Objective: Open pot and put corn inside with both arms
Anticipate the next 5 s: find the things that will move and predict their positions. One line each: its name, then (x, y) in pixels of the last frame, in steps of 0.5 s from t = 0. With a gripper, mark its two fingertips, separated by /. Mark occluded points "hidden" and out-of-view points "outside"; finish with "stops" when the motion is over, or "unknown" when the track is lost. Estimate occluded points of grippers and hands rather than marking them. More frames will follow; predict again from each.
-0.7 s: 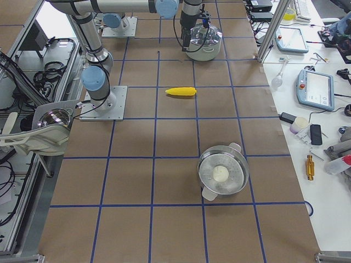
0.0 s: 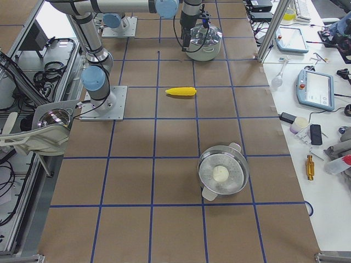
glass pot lid: (204, 34) (204, 34) (204, 34) (204, 34) (204, 34) (204, 34) (204, 34) (204, 34) (204, 29) (204, 24) (203, 13)
left gripper: (184, 51)/(184, 47) (184, 51)/(184, 47) (184, 51)/(184, 47) (184, 51)/(184, 47) (184, 51)/(184, 47) (185, 52)/(185, 47) (187, 56)/(187, 51) (189, 60)/(189, 55) (186, 74)/(186, 68) (182, 87)/(182, 82) (183, 93)/(183, 87)
right gripper: outside outside outside outside outside (206, 17)/(206, 13) (206, 24)/(206, 20) (207, 31)/(207, 27) (206, 26)/(206, 22) (206, 21)/(206, 18) (205, 10)/(205, 6)

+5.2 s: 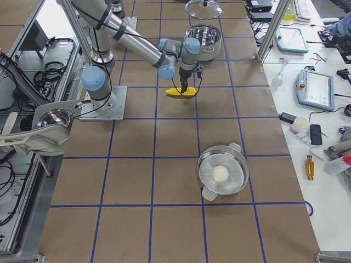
yellow corn cob: (182, 91) (182, 91) (187, 84) (196, 71) (201, 48) (205, 31) (205, 34) (204, 37) (203, 41) stops
glass pot lid: (203, 9) (195, 9) (190, 11) (187, 14) (186, 16) (185, 18) stops
left gripper: (183, 94)/(183, 88) (185, 95)/(185, 89) (191, 88)/(191, 82) (200, 75)/(200, 69) (204, 52)/(204, 47) (208, 35)/(208, 31) (208, 37)/(208, 33) (206, 38)/(206, 33) (204, 37)/(204, 32) (205, 40)/(205, 35) (206, 43)/(206, 38)
right gripper: (205, 5)/(205, 2) (197, 7)/(197, 3) (192, 9)/(192, 5) (189, 11)/(189, 8) (188, 14)/(188, 10) (187, 16)/(187, 12) stops

